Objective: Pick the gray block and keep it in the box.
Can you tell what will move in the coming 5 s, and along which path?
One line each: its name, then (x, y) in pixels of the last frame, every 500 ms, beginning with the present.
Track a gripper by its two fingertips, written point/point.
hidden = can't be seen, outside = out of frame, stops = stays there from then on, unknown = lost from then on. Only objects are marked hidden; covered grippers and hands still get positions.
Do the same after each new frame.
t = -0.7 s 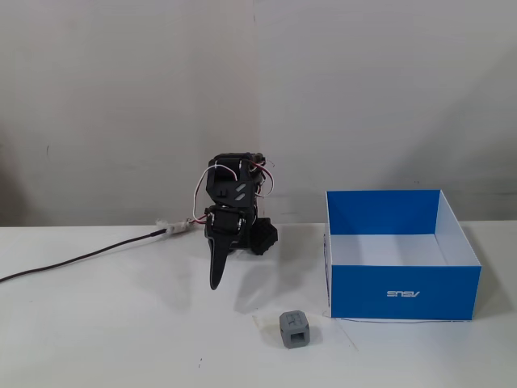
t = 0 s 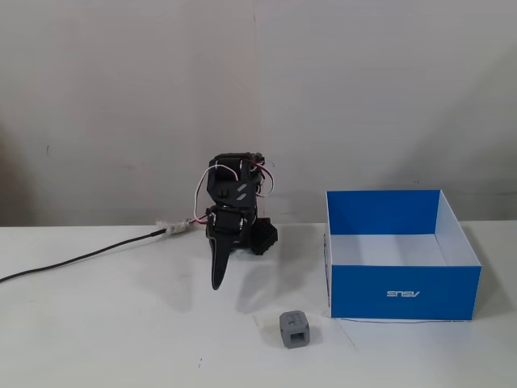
gray block: (295, 329) (295, 329) (295, 329) (295, 329) (294, 306) (293, 266) (357, 253) (396, 248) (402, 247) stops
gripper: (219, 292)/(219, 292) (223, 288)/(223, 288) (254, 256)/(254, 256) (286, 302)/(296, 309) (290, 324)/(292, 326) (290, 271)/(291, 271) (353, 191)/(354, 190) (326, 230)/(328, 230) (224, 289)/(224, 289) (231, 282)/(231, 282) (223, 292)/(223, 291)

